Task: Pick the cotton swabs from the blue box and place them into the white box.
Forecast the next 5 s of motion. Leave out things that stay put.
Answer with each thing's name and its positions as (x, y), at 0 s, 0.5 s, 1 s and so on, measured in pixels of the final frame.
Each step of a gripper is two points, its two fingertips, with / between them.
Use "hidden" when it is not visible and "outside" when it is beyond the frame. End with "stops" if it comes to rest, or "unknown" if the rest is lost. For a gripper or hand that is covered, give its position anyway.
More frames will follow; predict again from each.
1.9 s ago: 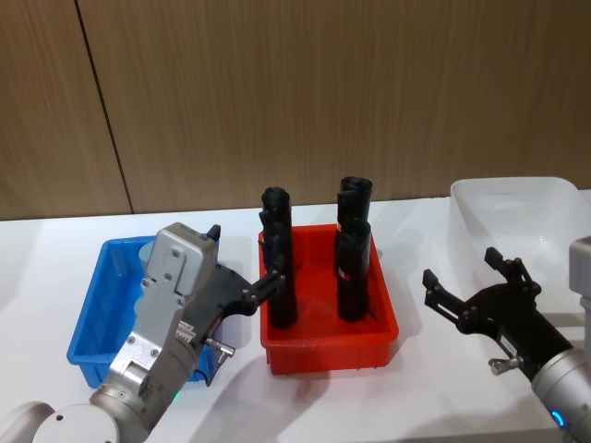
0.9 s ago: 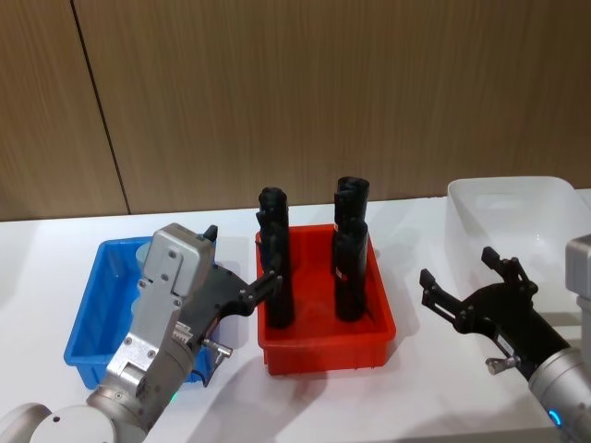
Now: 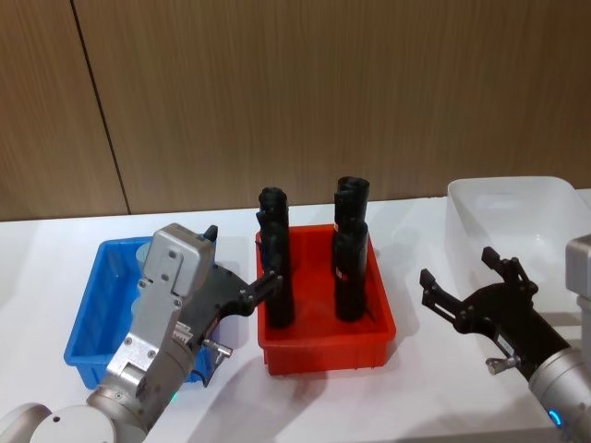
cotton swab jar with blue lid: (154, 320) hidden hidden hidden hidden (154, 320) (154, 320) (143, 322) (130, 291) (135, 246) (171, 217)
cotton swab jar with blue lid: (157, 270) hidden (157, 270) (157, 270) (157, 270) (157, 270) (157, 270) (145, 271) (138, 270) stops
blue plastic box: (147, 311) (147, 311) (147, 311) (147, 311) (147, 311) (147, 311) (147, 311) (135, 312) (127, 312) stops
robot's left gripper: (213, 236)/(273, 263) (187, 242)/(248, 264) (146, 262)/(207, 273) (133, 277)/(190, 282) (125, 292)/(180, 294) (124, 304)/(176, 305) (132, 310)/(167, 311) (118, 315)/(154, 316) (105, 277)/(143, 282) (110, 228)/(150, 237) (146, 198)/(185, 210)

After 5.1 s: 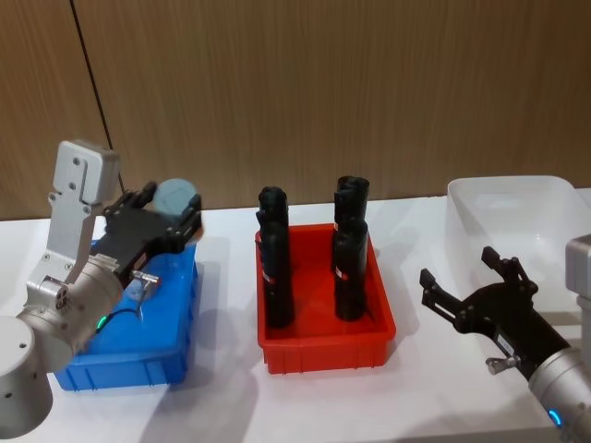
cotton swab jar with blue lid: (178, 211) (224, 197) (269, 190) (307, 183) (332, 178) (343, 177) (347, 176) stops
robot's left gripper: (154, 194)/(193, 206) (197, 178)/(233, 194) (240, 165)/(272, 185) (278, 154)/(304, 175) (306, 147)/(329, 167) (319, 145)/(341, 164) (323, 144)/(344, 164) stops
robot's right gripper: (424, 273)/(484, 251) (424, 273)/(484, 251) (424, 273)/(484, 251) (424, 273)/(484, 251) (424, 273)/(484, 251) (424, 273)/(484, 251) (419, 268)/(478, 242) (395, 254)/(453, 216) (368, 242)/(424, 197) (350, 240)/(403, 192) (342, 238)/(393, 191)

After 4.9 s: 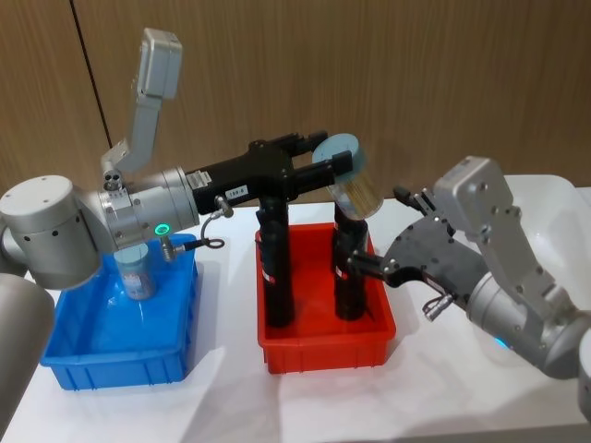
cotton swab jar with blue lid: (348, 176) (348, 176) (348, 176) (348, 176) (348, 176) (348, 176) (348, 176) (346, 176) (347, 174) (381, 181) (416, 189)
robot's right gripper: (343, 239)/(394, 192) (344, 227)/(394, 182) (345, 221)/(394, 176) (331, 226)/(378, 181) (325, 223)/(372, 178) (322, 216)/(369, 170) (322, 211)/(368, 168) (329, 201)/(359, 173) (330, 198)/(360, 170) (335, 198)/(366, 171) (380, 210)/(412, 188)

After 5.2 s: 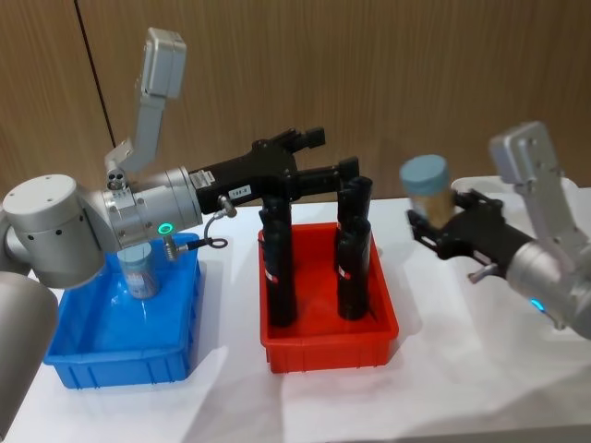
cotton swab jar with blue lid: (429, 192) (504, 197) (555, 222) (563, 282) stops
robot's left gripper: (318, 140)/(350, 169) (318, 140)/(350, 169) (318, 140)/(350, 169) (318, 140)/(350, 169) (316, 142)/(349, 172) (300, 168)/(339, 198) (280, 189)/(325, 220) (259, 209)/(308, 239) (237, 223)/(292, 252) (216, 234)/(275, 262) (213, 236)/(273, 263)
robot's right gripper: (408, 212)/(440, 193) (487, 212)/(522, 198) (537, 226)/(572, 216) (542, 233)/outside (539, 233)/outside (503, 243)/(558, 226) (464, 257)/(520, 238) (431, 270)/(489, 249) (424, 273)/(484, 251) stops

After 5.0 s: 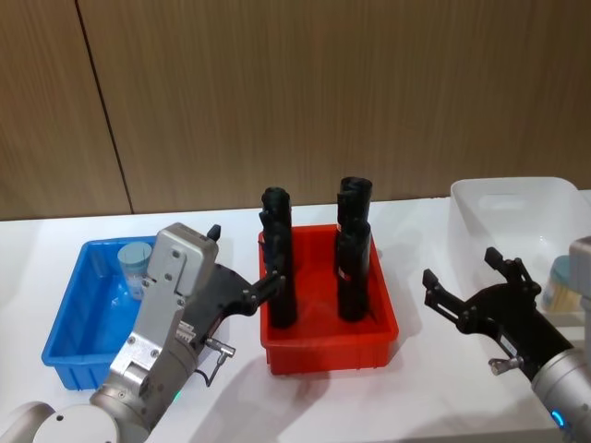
black garbage bag roll: (351, 271) (351, 271) (351, 271) (351, 271) (351, 271) (351, 271) (351, 271) (351, 271) (351, 271) (348, 257) (351, 215)
robot's right gripper: (424, 273)/(484, 251) (422, 273)/(481, 251) (401, 264)/(456, 239) (375, 249)/(424, 223) (353, 245)/(397, 219) (338, 243)/(379, 219) (332, 237)/(372, 215) (325, 237)/(364, 216) (325, 235)/(352, 220) (329, 221)/(348, 210) (337, 175)/(355, 165)

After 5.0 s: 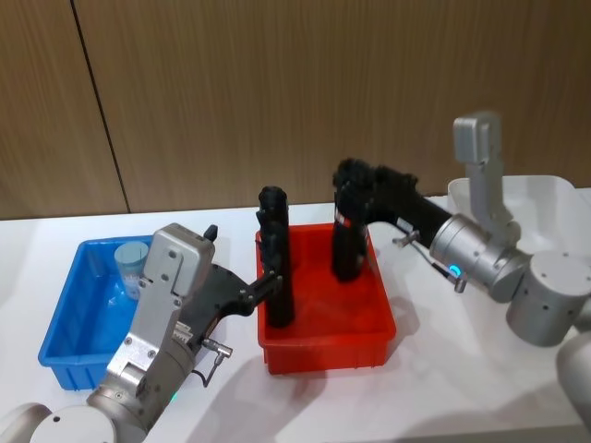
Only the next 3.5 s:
black garbage bag roll: (351, 215) (397, 162) (471, 132) (535, 150) (549, 185) (536, 204) (494, 247) (494, 247)
robot's right gripper: (337, 175)/(355, 165) (385, 118)/(403, 110) (458, 87)/(479, 78) (518, 102)/(540, 96) (532, 136)/(553, 132) (531, 149)/(558, 145) (524, 154)/(574, 147) (527, 153)/(579, 146)

